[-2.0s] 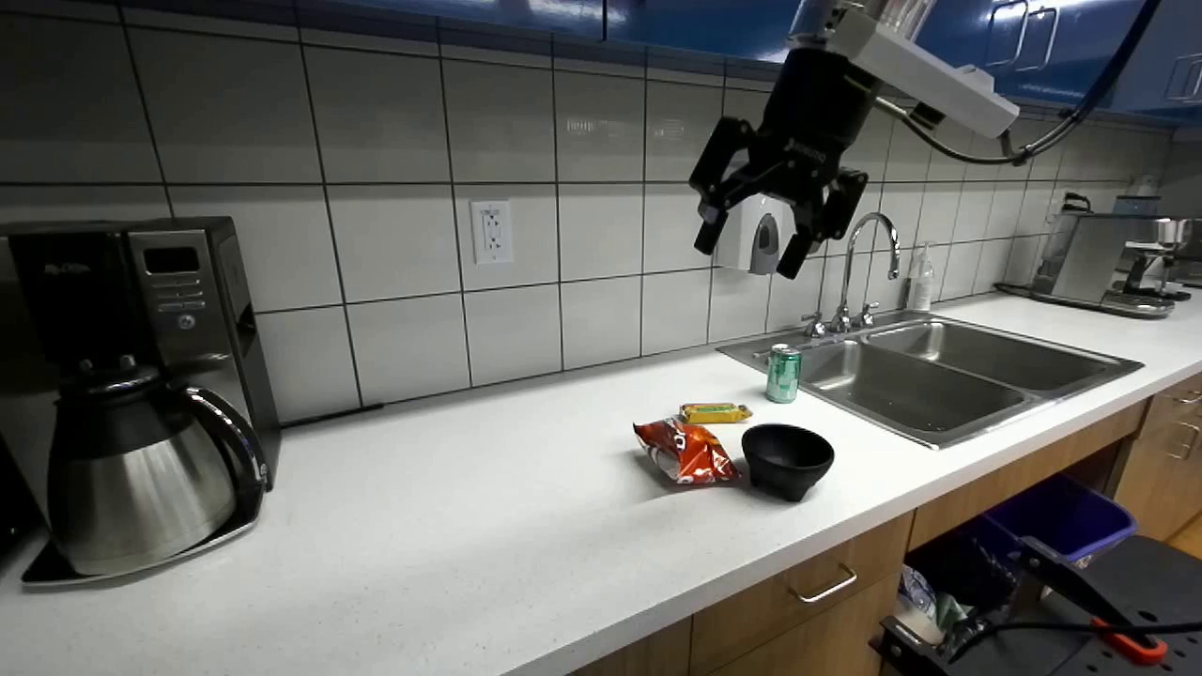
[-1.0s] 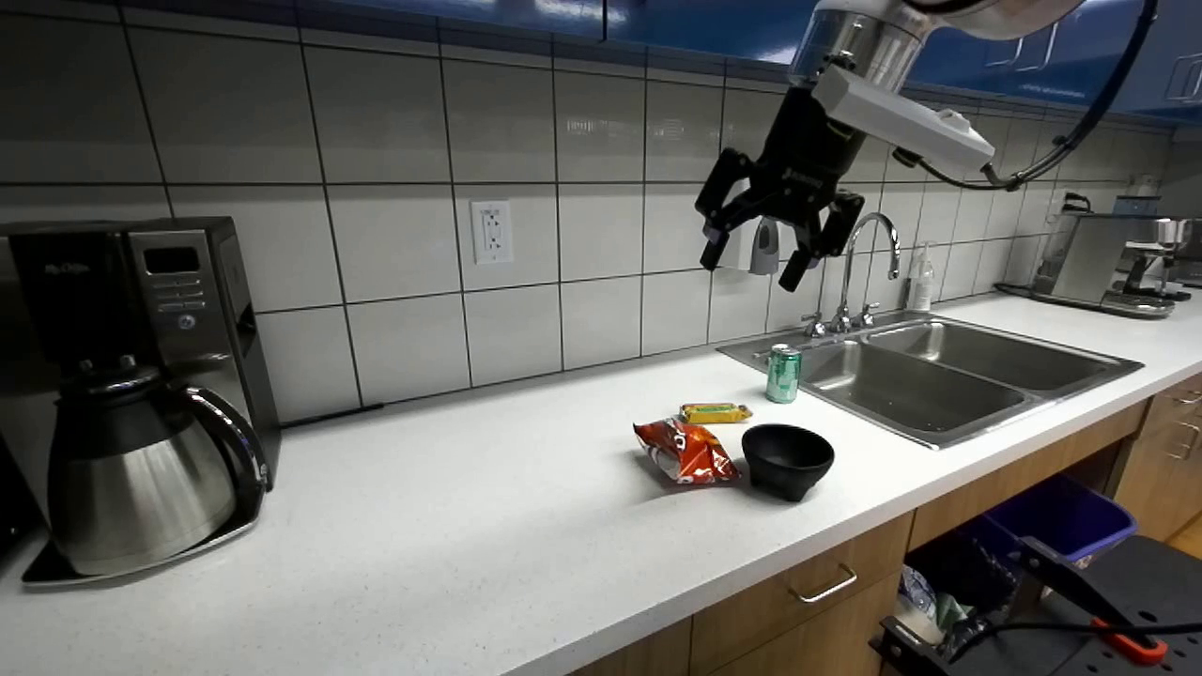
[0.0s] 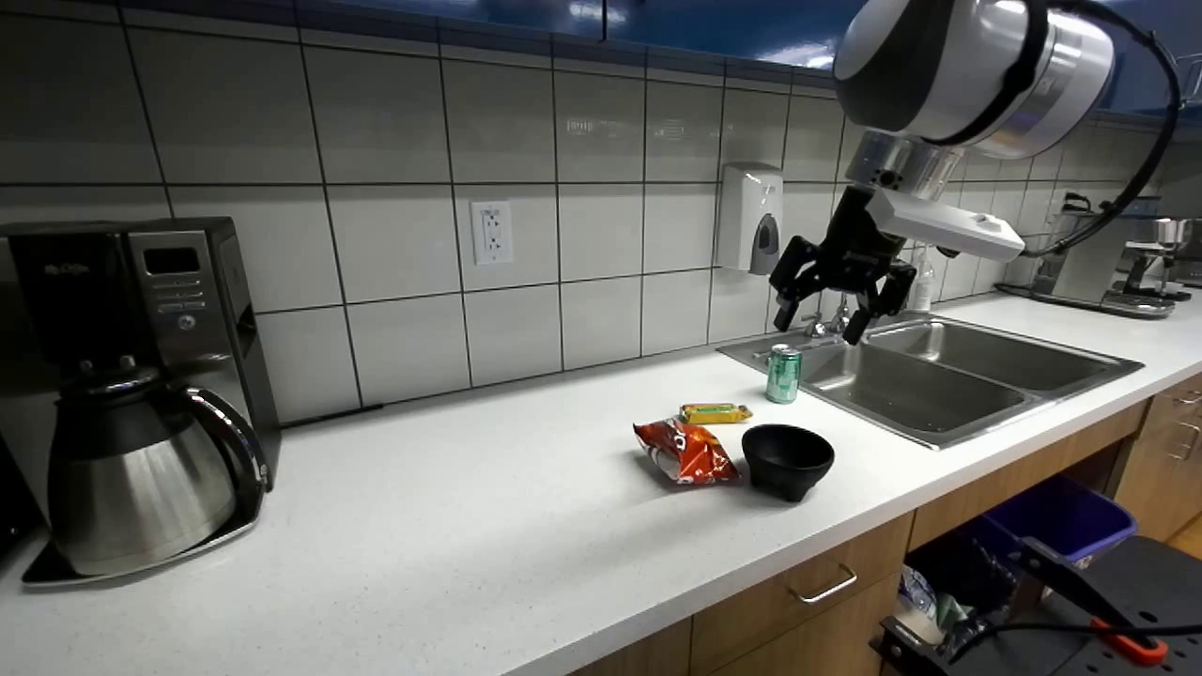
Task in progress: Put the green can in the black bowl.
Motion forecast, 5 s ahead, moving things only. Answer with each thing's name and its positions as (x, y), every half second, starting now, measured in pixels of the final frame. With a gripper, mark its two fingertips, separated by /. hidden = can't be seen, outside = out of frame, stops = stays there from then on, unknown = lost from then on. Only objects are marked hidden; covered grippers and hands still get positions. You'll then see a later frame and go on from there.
gripper: (845, 340)/(783, 331) (855, 350)/(797, 341) (832, 349)/(779, 341) (822, 361)/(773, 357) (819, 364)/(772, 363) (826, 361)/(779, 360) (819, 365)/(773, 362) (814, 364)/(768, 360) (809, 364)/(767, 360) (803, 369)/(773, 366) (799, 368)/(769, 365)

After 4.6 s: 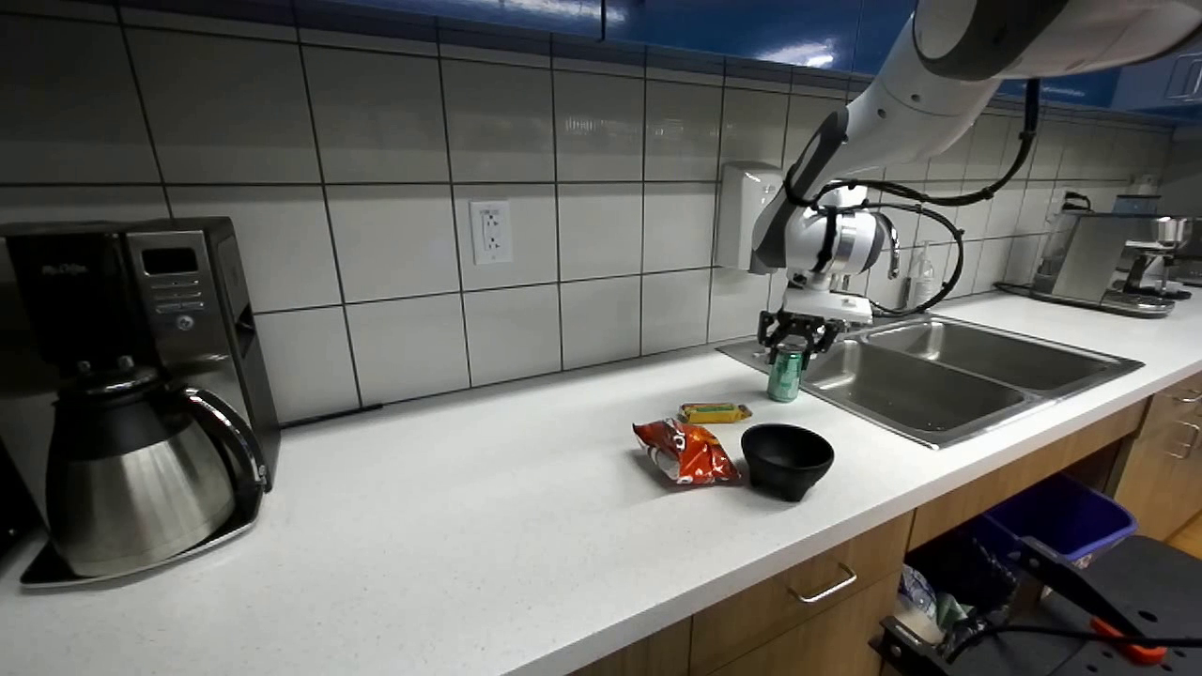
green can: (785, 374) (782, 370) (781, 354) (779, 344) (775, 341) (774, 348) (784, 367) (796, 384) (794, 397) (795, 409) (799, 424)
gripper: (803, 368)/(773, 365) (798, 367)/(768, 364) (797, 351)/(767, 349) (796, 340)/(768, 337) (790, 334)/(763, 331) (788, 341)/(762, 338) (796, 358)/(772, 356) (811, 375)/(788, 375) (806, 384)/(784, 385) (807, 399)/(785, 402) (809, 415)/(787, 419)

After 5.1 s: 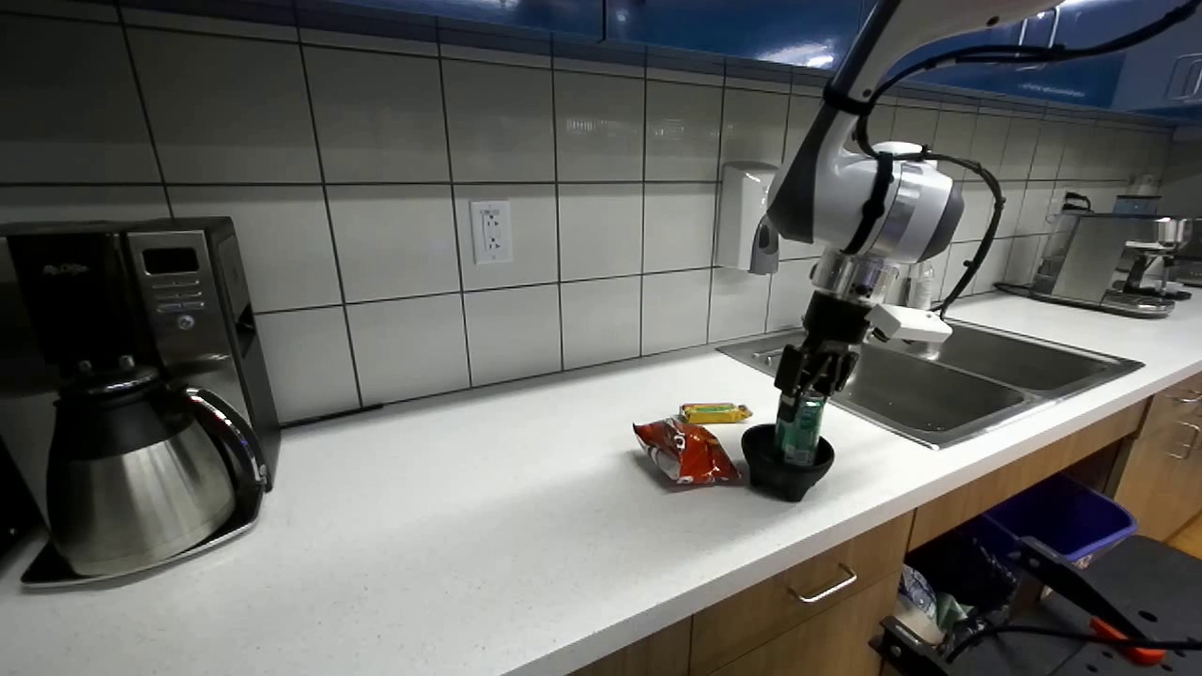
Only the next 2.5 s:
gripper: (809, 418)/(787, 423) (810, 423)/(788, 428) (816, 414)/(783, 420) (811, 388)/(779, 394) (818, 358)/(790, 360) (833, 336)/(810, 337)

